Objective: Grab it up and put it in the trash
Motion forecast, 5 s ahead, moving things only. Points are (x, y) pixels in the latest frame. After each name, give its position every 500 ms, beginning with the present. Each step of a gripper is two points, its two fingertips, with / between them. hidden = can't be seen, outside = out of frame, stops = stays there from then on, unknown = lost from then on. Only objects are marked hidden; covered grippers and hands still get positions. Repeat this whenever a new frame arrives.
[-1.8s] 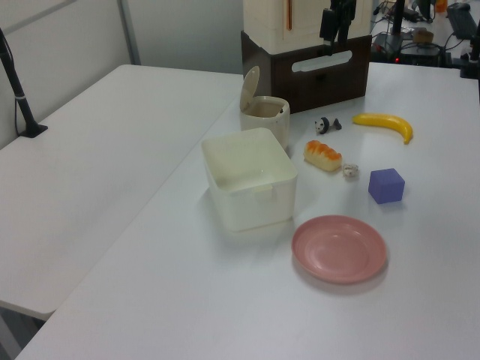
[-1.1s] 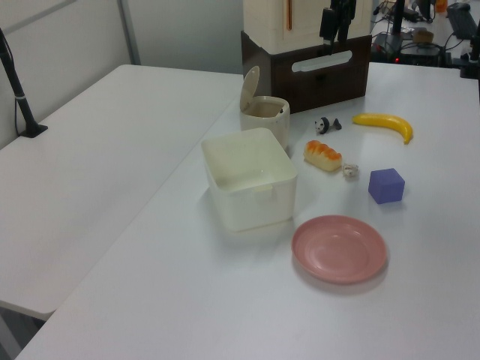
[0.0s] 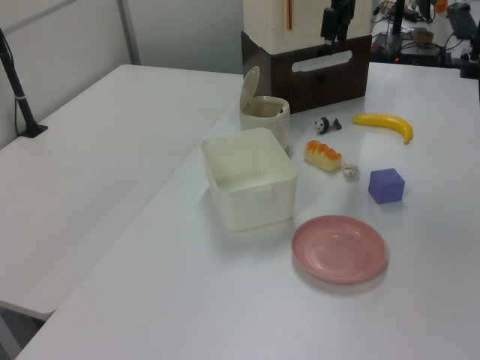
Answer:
gripper: (341, 41)/(328, 54) (341, 41)/(328, 54) (341, 43)/(328, 55) (342, 50)/(331, 63) (344, 53)/(333, 66) (347, 64)/(338, 78) (363, 100)/(358, 119) (365, 128)/(363, 149) (352, 137)/(349, 156) (354, 149)/(353, 169) (358, 153)/(358, 174)

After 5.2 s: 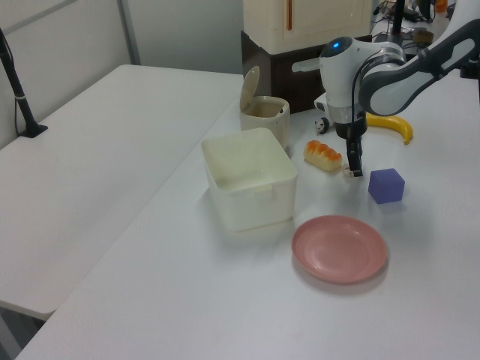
crumpled white paper ball: (350, 171) (350, 171) (350, 171) (350, 171) (350, 171) (349, 172) (345, 166) (318, 111) (301, 93) (280, 95) (268, 92)
gripper: (359, 154)/(359, 175) (358, 156)/(358, 177) (349, 154)/(349, 174) (349, 158)/(348, 174) (350, 160)/(349, 175) (352, 167)/(352, 176) (347, 164)/(346, 168) (317, 108)/(316, 111) (304, 92)/(302, 95) (283, 96)/(281, 99) (271, 92)/(268, 95)

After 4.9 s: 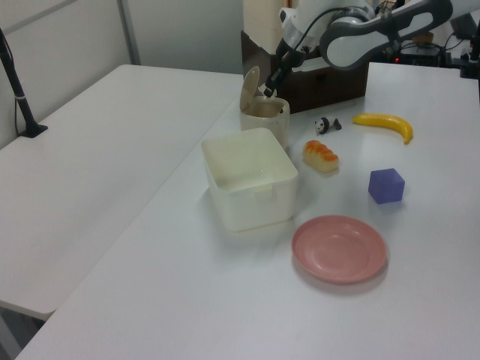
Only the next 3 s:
gripper: (271, 92)/(268, 95) (277, 88)/(265, 102) (302, 87)/(291, 106) (324, 57)/(312, 74) (340, 44)/(328, 57) (345, 38)/(331, 49) (343, 38)/(330, 49)

